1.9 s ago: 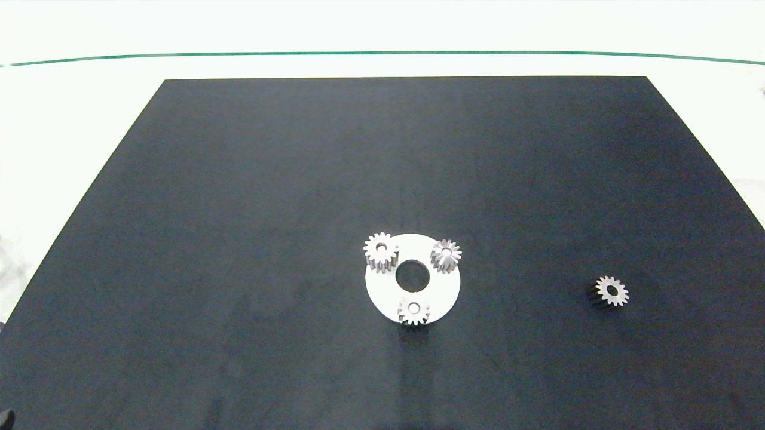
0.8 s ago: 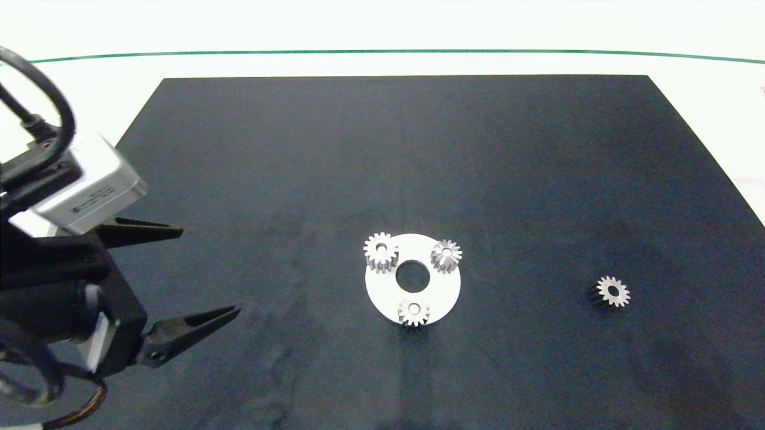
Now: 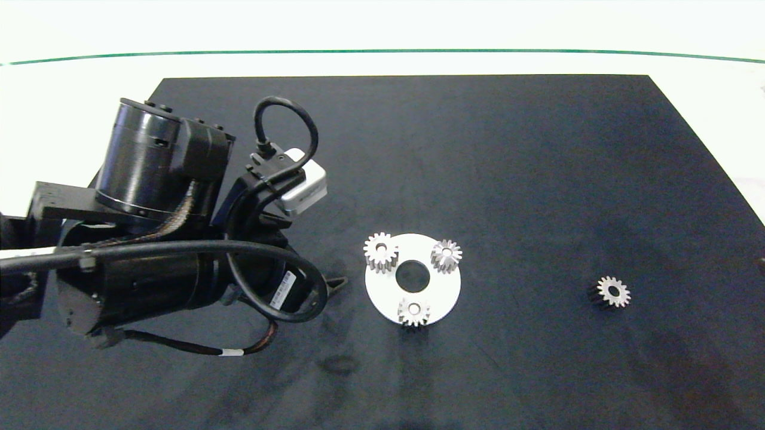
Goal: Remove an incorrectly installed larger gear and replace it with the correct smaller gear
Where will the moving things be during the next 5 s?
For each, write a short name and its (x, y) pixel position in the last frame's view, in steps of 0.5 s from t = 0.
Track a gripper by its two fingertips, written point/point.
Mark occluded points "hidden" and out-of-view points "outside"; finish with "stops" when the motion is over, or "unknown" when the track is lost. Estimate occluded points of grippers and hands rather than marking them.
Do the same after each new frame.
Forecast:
robot's left gripper: (289, 225)/(341, 279) (335, 230)/(386, 280) (355, 228)/(404, 274) (363, 231)/(410, 274) (367, 234)/(406, 269) (371, 237)/(403, 266) (378, 242)/(402, 265) (382, 249)/(398, 265) (385, 252)/(395, 261) stops

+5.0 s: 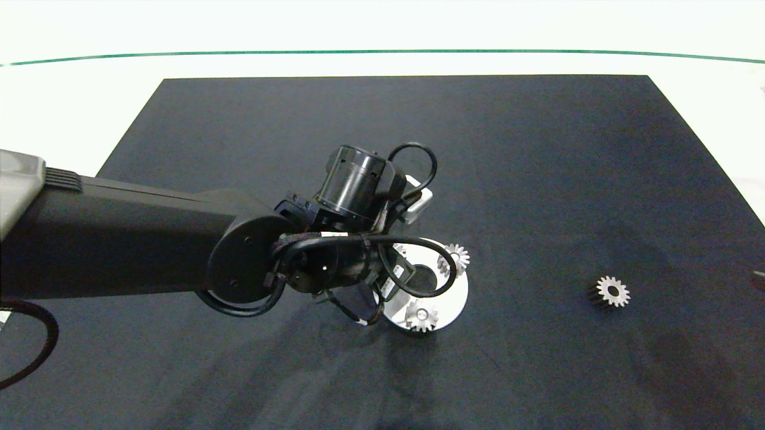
larger silver gear: (391, 254) (389, 253) (385, 251) (372, 242) (322, 228) (285, 232) (270, 242) (265, 250) stops
robot's left gripper: (384, 251)/(393, 260) (383, 245)/(392, 254) (379, 249)/(388, 258) (370, 239)/(379, 248) (321, 220)/(331, 228) (277, 228)/(287, 236) (262, 239)/(272, 246) (239, 227)/(289, 263) (223, 220)/(276, 256) (171, 194)/(237, 230) (100, 154)/(184, 189)
robot's right gripper: outside outside outside outside outside outside outside (764, 285)/outside (747, 288)/outside (697, 303)/outside (652, 302)/(722, 280)

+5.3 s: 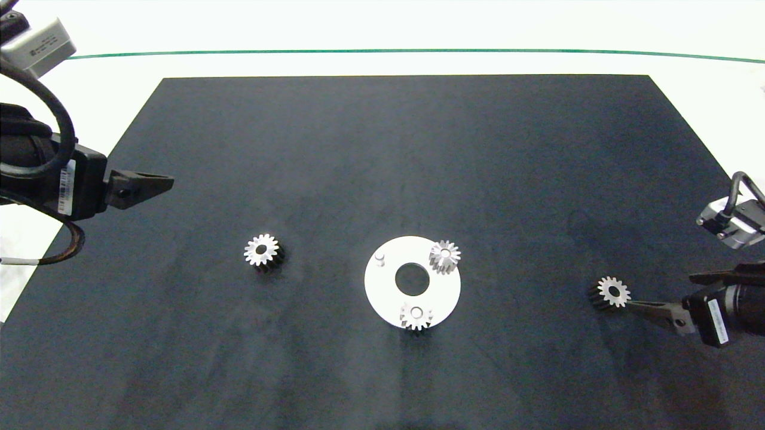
smaller silver gear: (610, 293) (610, 293) (609, 293) (608, 293) (608, 292) (609, 290) (610, 289) (611, 283) (612, 277) (608, 265) (571, 236)
robot's left gripper: (77, 145)/(168, 181) (56, 139)/(152, 175) (47, 140)/(145, 177) (45, 145)/(143, 182) (40, 149)/(140, 187) (41, 157)/(140, 195) (40, 158)/(139, 196) (41, 160)/(140, 198) (46, 167)/(142, 205) (20, 163)/(123, 200) outside/(34, 181)
robot's right gripper: (636, 300)/(701, 275) (606, 303)/(663, 276) (592, 299)/(642, 275) (592, 296)/(632, 276) (595, 294)/(627, 278) (597, 291)/(621, 280) (601, 290)/(616, 283) (604, 290)/(613, 286) (605, 285)/(614, 281) (600, 265)/(609, 261) (565, 233)/(574, 227)

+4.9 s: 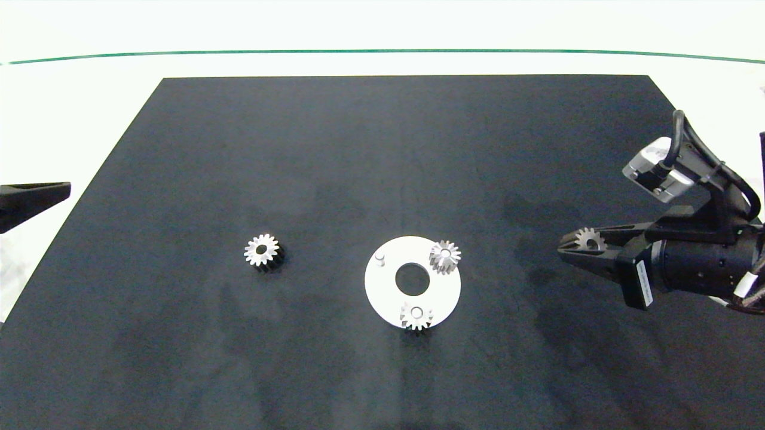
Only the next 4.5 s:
smaller silver gear: (588, 242) (524, 220) (453, 227) (416, 236) (394, 243) (383, 248) (380, 250) (373, 255) (374, 260) (375, 265)
robot's left gripper: outside/(67, 188) outside outside outside outside outside outside outside outside outside
robot's right gripper: (574, 243)/(583, 237) (515, 219)/(523, 213) (446, 226)/(454, 220) (410, 235)/(418, 228) (388, 241)/(396, 234) (379, 249)/(386, 241) (376, 246)/(384, 239) (368, 252)/(375, 245) (350, 274)/(395, 228) (368, 251)/(418, 203)

